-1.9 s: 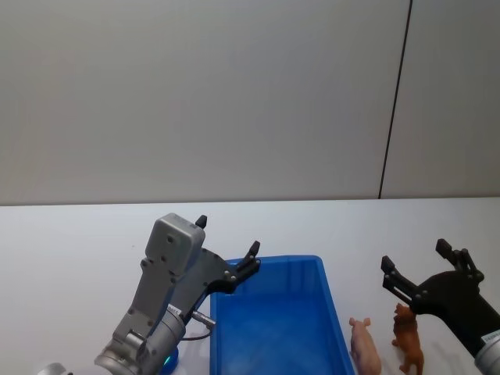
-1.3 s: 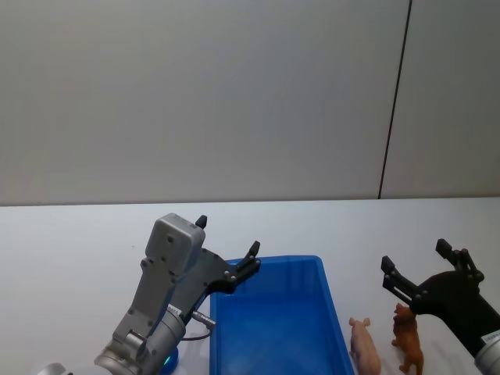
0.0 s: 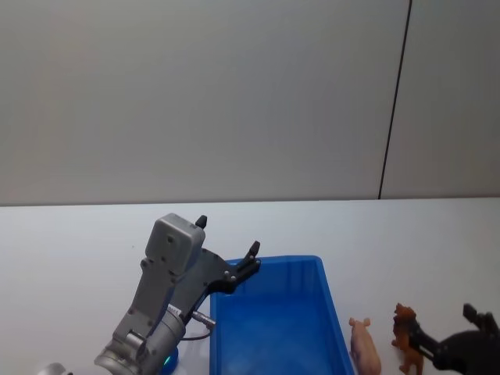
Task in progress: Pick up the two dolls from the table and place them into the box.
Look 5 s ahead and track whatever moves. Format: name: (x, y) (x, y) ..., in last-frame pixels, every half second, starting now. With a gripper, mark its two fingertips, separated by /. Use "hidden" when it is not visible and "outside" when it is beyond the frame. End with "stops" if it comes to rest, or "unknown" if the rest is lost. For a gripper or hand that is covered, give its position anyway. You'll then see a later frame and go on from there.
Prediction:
brown toy lion: (408, 338) (409, 338) (411, 337) (412, 334) (405, 316) (374, 282) (314, 288) (258, 346) (260, 350) stops
robot's right gripper: (411, 323)/(463, 310) (403, 353)/(453, 337) (401, 357)/(444, 344) (408, 354)/(429, 347) (405, 333)/(420, 328) (373, 296)/(388, 290) (317, 294)/(331, 285) (293, 309)/(327, 286) (321, 307)/(366, 282) (364, 319)/(412, 295) (380, 345)/(428, 321)

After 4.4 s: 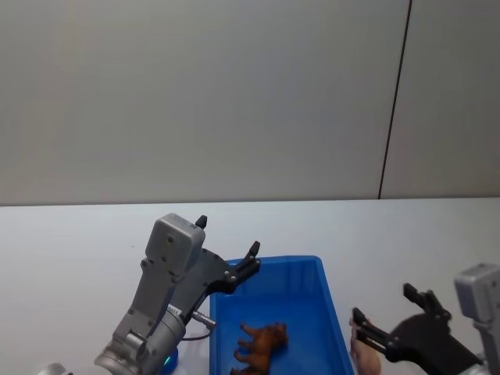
pink toy pig: (364, 348) (364, 348) (364, 348) (364, 348) (364, 346) (363, 345) (363, 344) (368, 343) (373, 341) (364, 337) (360, 317)
robot's right gripper: (357, 314)/(404, 290) (380, 340)/(428, 315) (373, 369)/(418, 343) outside/(408, 351) (357, 366)/(399, 342) (340, 361)/(381, 338) (333, 363)/(373, 340) (356, 358)/(399, 338) (374, 355)/(401, 343) (367, 352)/(383, 345) (364, 331)/(380, 324)

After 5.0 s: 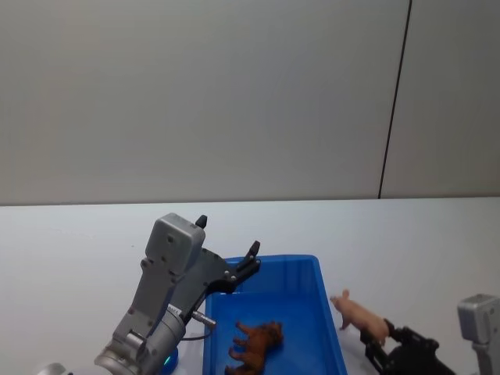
brown toy lion: (255, 348) (255, 348) (254, 347) (248, 347) stops
pink toy pig: (360, 317) (359, 279) (332, 282) (302, 315) (284, 335) stops
robot's left gripper: (203, 220)/(253, 245) (203, 220)/(253, 245) (203, 220)/(253, 245) (203, 220)/(253, 245) (203, 220)/(253, 245) (203, 220)/(253, 245) (180, 234)/(231, 256) (147, 264)/(197, 283) (132, 292)/(180, 310) (131, 310)/(177, 328) (143, 326)/(172, 338)
robot's right gripper: (364, 331)/(380, 324) (366, 288)/(384, 279) (332, 281)/(357, 267) (314, 292)/(358, 267) (355, 286)/(403, 266) (398, 282)/(450, 268) (412, 281)/(466, 269) (416, 281)/(470, 270) stops

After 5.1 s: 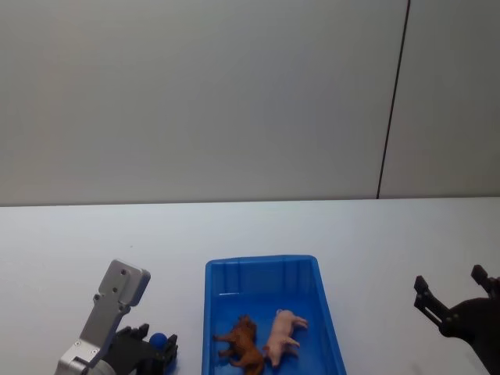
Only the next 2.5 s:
round blue toy: (162, 355) (172, 326) (182, 297) (198, 270) (274, 322) (308, 338)
robot's left gripper: (145, 330)/(170, 340) (153, 330)/(165, 335) (161, 289)/(171, 293) (194, 253)/(203, 258) (244, 232)/(271, 251) (276, 221)/(317, 254)

